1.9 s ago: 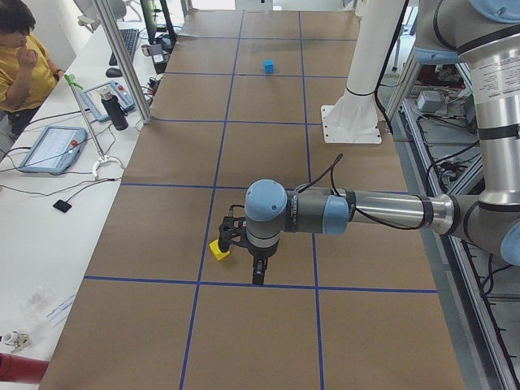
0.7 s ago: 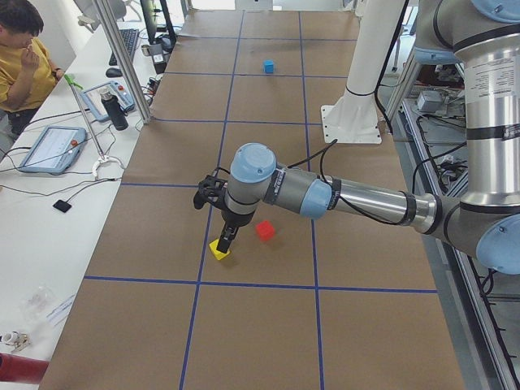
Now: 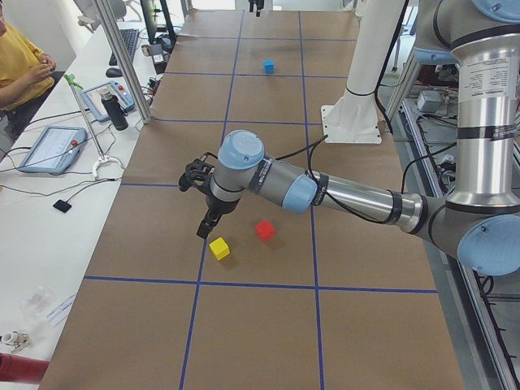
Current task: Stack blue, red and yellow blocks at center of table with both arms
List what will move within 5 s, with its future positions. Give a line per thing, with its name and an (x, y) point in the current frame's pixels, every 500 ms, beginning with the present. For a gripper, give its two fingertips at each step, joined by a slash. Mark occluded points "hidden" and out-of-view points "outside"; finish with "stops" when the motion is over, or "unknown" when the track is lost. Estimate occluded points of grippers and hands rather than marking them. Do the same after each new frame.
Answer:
blue block: (268, 67) (268, 67) (268, 67) (268, 67) (265, 69) (255, 82) (248, 95) (252, 106) (257, 117) stops
robot's left gripper: (204, 235)/(220, 211) (204, 234)/(220, 210) (204, 234)/(220, 211) (204, 235)/(220, 211) (204, 235)/(221, 212) (204, 236)/(221, 212) (205, 237)/(221, 213) (208, 240)/(224, 216) (209, 241)/(225, 217) (209, 235)/(226, 211) (219, 222)/(237, 201)
robot's right gripper: (258, 19)/(252, 14) (261, 45)/(258, 39) (268, 64)/(266, 56) (272, 71)/(269, 63) (268, 70)/(266, 66) (255, 79)/(254, 74) (250, 103)/(250, 97) (257, 119)/(258, 113) (259, 123)/(259, 112) (241, 100)/(242, 90) (228, 52)/(227, 44)

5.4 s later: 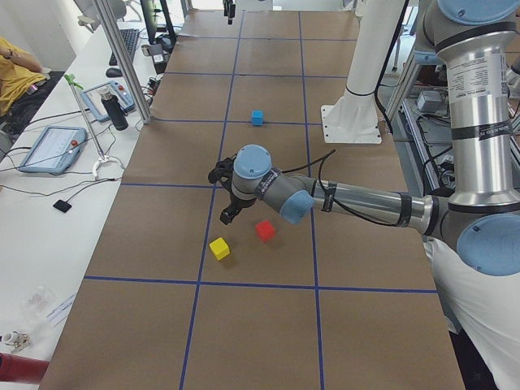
red block: (265, 230) (265, 230) (265, 228) (266, 226) (266, 225) (256, 193) (247, 155) (253, 115) (255, 111) stops
robot's left gripper: (229, 220)/(248, 202) (241, 221)/(260, 205) (249, 231)/(267, 217) (257, 235)/(275, 222) (261, 231)/(272, 223) (256, 203)/(265, 195) (242, 159)/(248, 150) (252, 120)/(255, 112) (255, 107)/(256, 100) (257, 112)/(259, 105) (257, 112)/(258, 106)
robot's right gripper: (231, 26)/(227, 19) (249, 5)/outside (259, 0)/outside (260, 0)/outside (260, 0)/outside (261, 1)/outside (264, 2)/outside stops

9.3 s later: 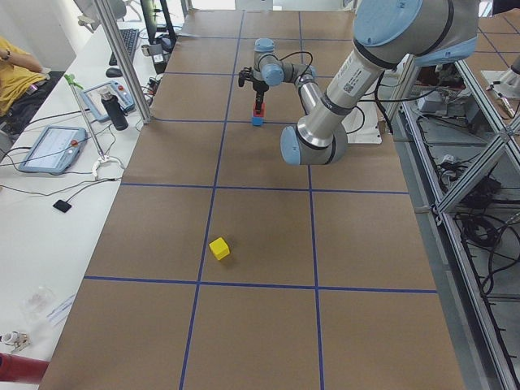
yellow block: (219, 249) (219, 249) (219, 249) (219, 249) (219, 249) (219, 249) (219, 242) (217, 227) (215, 213) (227, 166) (240, 118)
robot's left gripper: (258, 115)/(260, 106) (253, 112)/(256, 100) (238, 135)/(248, 122) (217, 189)/(234, 176) (207, 232)/(227, 219) (208, 248)/(228, 235) (208, 255)/(228, 241) (211, 252)/(223, 242) (209, 218)/(219, 209) (216, 156)/(222, 146) (238, 116)/(240, 108)

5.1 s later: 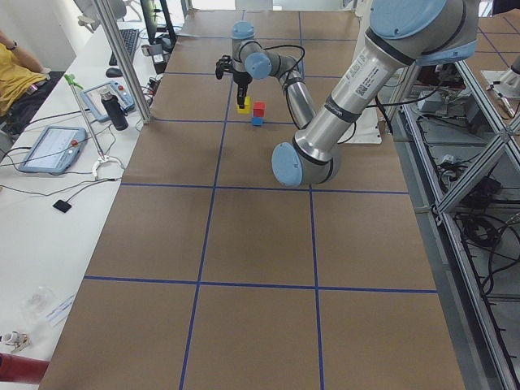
yellow block: (243, 105) (249, 103) (255, 100) (259, 99) stops
robot's left gripper: (242, 109)/(244, 101) (253, 100)/(254, 93) (257, 103)/(258, 96) (259, 104)/(259, 97) (259, 104)/(259, 97) (259, 105)/(260, 97) (258, 102)/(260, 90) (253, 105)/(260, 92) (236, 143)/(249, 129) (234, 217)/(247, 197) (257, 275)/(263, 248)

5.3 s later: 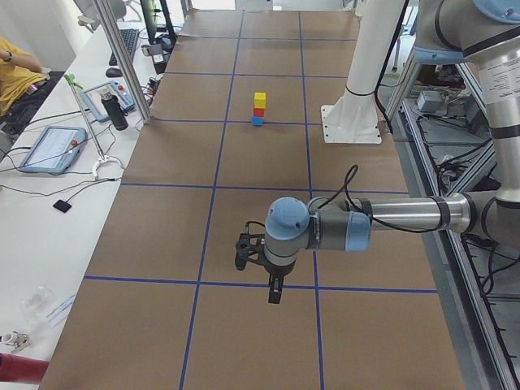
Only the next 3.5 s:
robot's left gripper: (273, 297)/(276, 267) (268, 303)/(270, 270) (260, 304)/(262, 272) (254, 302)/(258, 270) (260, 307)/(263, 275) (266, 311)/(268, 278) (270, 313)/(271, 280) (271, 313)/(272, 281)

